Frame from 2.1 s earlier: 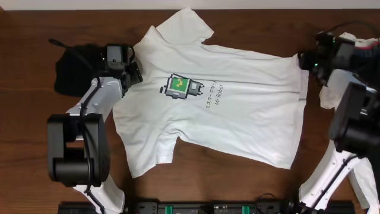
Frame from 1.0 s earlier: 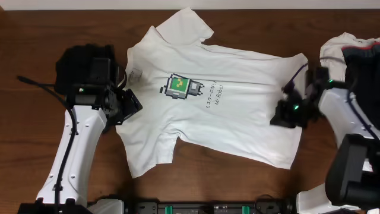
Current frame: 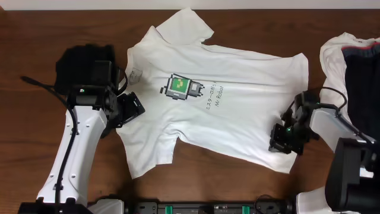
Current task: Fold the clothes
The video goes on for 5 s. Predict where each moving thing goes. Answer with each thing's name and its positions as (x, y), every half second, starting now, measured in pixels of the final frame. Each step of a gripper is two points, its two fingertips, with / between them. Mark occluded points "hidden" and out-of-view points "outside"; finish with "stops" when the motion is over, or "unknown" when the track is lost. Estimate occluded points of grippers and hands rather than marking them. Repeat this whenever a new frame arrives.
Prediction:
robot's left gripper: (111, 126)/(137, 111) (120, 145)/(148, 133) (125, 174)/(152, 161) (130, 176)/(153, 160) (137, 177)/(148, 169) (140, 175)/(145, 171) (140, 175)/(145, 171) (140, 174)/(145, 170) (142, 173)/(143, 172) (138, 172)/(139, 172) (134, 141)/(135, 140)
robot's right gripper: (270, 151)/(271, 151) (272, 146)/(281, 150) (271, 143)/(281, 147) (270, 142)/(281, 147) (270, 142)/(282, 147) (282, 134)/(298, 143) (274, 155)/(294, 173) (278, 157)/(292, 174) (284, 161)/(284, 161) (285, 154)/(285, 154) (290, 137)/(290, 137)

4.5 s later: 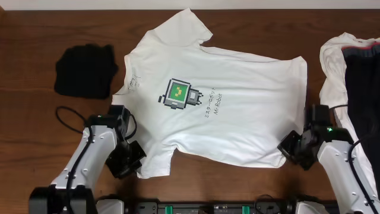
white T-shirt with robot print: (207, 102) (208, 94) (209, 86) (210, 83) (211, 81) stops
robot's left gripper: (138, 172)/(139, 172) (134, 141)/(135, 140) (136, 100)/(136, 100) (156, 85)/(156, 84) (149, 74)/(149, 74) (147, 67)/(148, 67) (151, 71)/(152, 71) (130, 70)/(149, 62) (114, 97)/(128, 90) (123, 101)/(135, 93) (126, 99)/(138, 93)
robot's right gripper: (285, 154)/(285, 154) (290, 137)/(290, 137) (293, 117)/(293, 117) (300, 108)/(300, 108) (295, 104)/(295, 104) (297, 97)/(297, 97) (295, 92)/(298, 96) (282, 79)/(306, 92) (278, 91)/(291, 96) (278, 107)/(285, 109) (278, 115)/(281, 116)

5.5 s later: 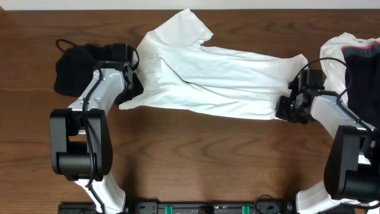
robot's left gripper: (122, 97)/(134, 91) (120, 100)/(132, 96) (120, 104)/(132, 101) (121, 106)/(133, 103) (118, 106)/(130, 103) (128, 103)/(130, 103) (124, 98)/(125, 98) (117, 99)/(126, 95) (119, 85)/(128, 81) (131, 92)/(140, 89) (132, 100)/(140, 97)

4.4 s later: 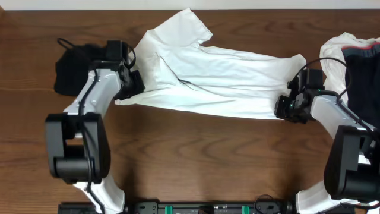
white T-shirt with robot print: (210, 79) (208, 82) (207, 85) stops
robot's left gripper: (130, 92)/(139, 89) (133, 98)/(141, 95) (131, 114)/(135, 112) (132, 123)/(134, 122) (132, 122)/(134, 121) (131, 123)/(135, 121) (130, 123)/(135, 121) stops
robot's right gripper: (276, 113)/(281, 115) (277, 113)/(281, 115) (278, 115)/(283, 117) (281, 117)/(285, 119) (289, 118)/(290, 119) (290, 111)/(293, 113) (294, 114)/(295, 114) (301, 117)/(301, 117) (305, 111)/(305, 111) (294, 101)/(304, 106) (289, 100)/(296, 103)

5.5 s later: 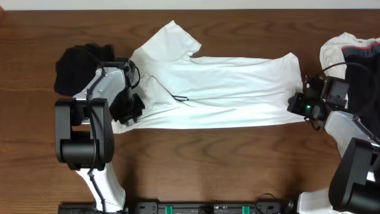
robot's left gripper: (128, 124)/(135, 121) (128, 124)/(135, 121) (128, 124)/(135, 121) (128, 124)/(135, 121) (128, 124)/(135, 121) (128, 122)/(135, 119) (128, 122)/(135, 119) (128, 93)/(141, 88) (158, 93)/(172, 94) (162, 102)/(175, 109) (158, 100)/(169, 107)
robot's right gripper: (289, 100)/(289, 100) (290, 90)/(290, 90) (296, 74)/(296, 74) (288, 75)/(288, 75) (276, 73)/(299, 77) (289, 84)/(289, 84) (286, 88)/(286, 88) (280, 87)/(292, 91) (274, 84)/(296, 90) stops

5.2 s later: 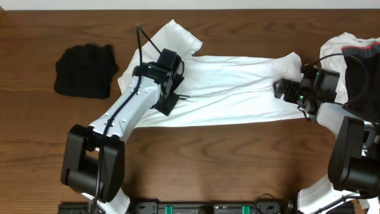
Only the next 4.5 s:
robot's left gripper: (153, 98)/(169, 108) (162, 101)/(165, 102) (155, 99)/(163, 94) (154, 107)/(163, 98) (155, 107)/(163, 99) (155, 107)/(163, 99) (159, 106)/(167, 98) (158, 105)/(165, 99) (156, 106)/(165, 97) (161, 101)/(161, 100)

